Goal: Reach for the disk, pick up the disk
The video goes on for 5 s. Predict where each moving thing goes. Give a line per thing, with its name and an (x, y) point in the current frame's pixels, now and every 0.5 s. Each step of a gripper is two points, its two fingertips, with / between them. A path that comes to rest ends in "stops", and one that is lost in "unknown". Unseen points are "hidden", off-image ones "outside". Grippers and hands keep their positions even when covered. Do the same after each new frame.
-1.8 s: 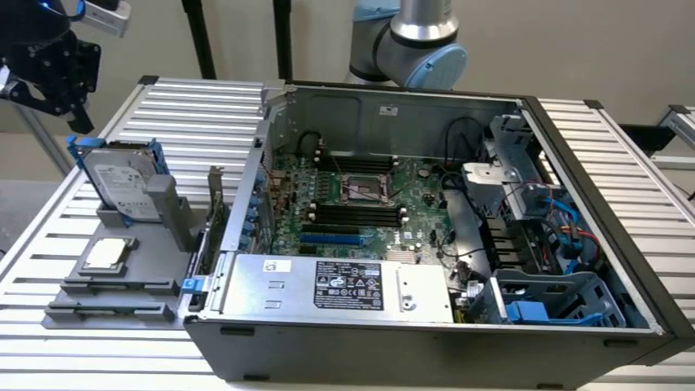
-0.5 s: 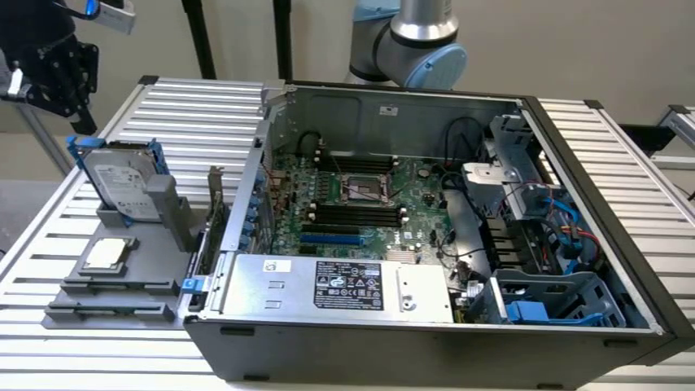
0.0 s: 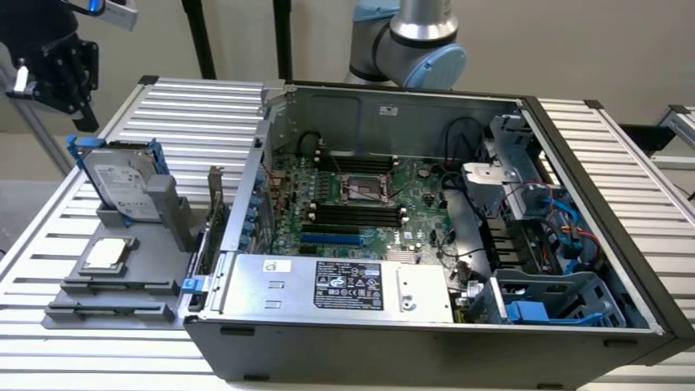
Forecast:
gripper: (90, 128)/(90, 129) (89, 127)/(88, 128) (93, 123)/(84, 134) (98, 122)/(82, 141) (101, 126)/(85, 147) (101, 130)/(85, 151) (103, 136)/(87, 157) (105, 142)/(89, 163) (106, 146)/(91, 167) stops

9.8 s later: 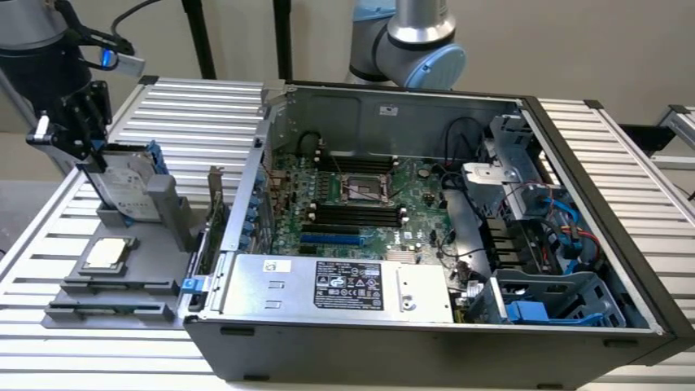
hard disk in blue caddy: (126, 185) (126, 185) (125, 182) (124, 177) (121, 165) (118, 154) (117, 142) (122, 127) (127, 113) (133, 99) (146, 86)
gripper: (106, 159)/(99, 170) (107, 159)/(99, 170) (105, 157)/(98, 168) (102, 150)/(95, 161) (97, 139)/(89, 150) (91, 125)/(82, 136) (86, 110)/(77, 121) (87, 95)/(78, 106) (95, 79)/(86, 90) (105, 63)/(95, 74) (115, 47)/(105, 58)

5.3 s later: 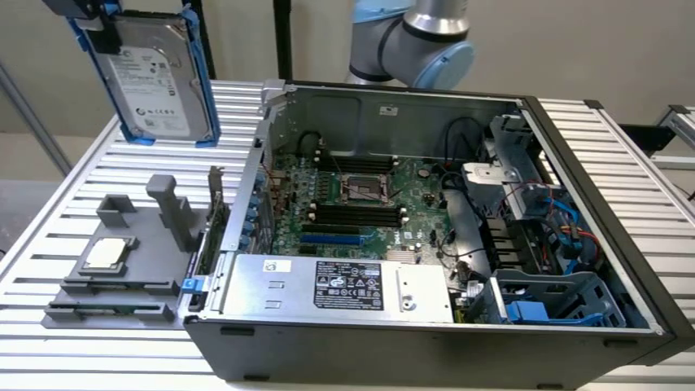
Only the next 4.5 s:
hard disk in blue caddy: (154, 78) (166, 75) (180, 75) (195, 77) (211, 80) (229, 86) (247, 91) (266, 97) (286, 102) (307, 108)
gripper: (120, 40)/(111, 50) (131, 34)/(122, 45) (145, 34)/(136, 45) (160, 36)/(152, 47) (181, 37)/(174, 49) (200, 43)/(194, 54) (217, 48)/(211, 61) (235, 54)/(230, 67) (255, 59)/(251, 73) (277, 65)/(274, 79)

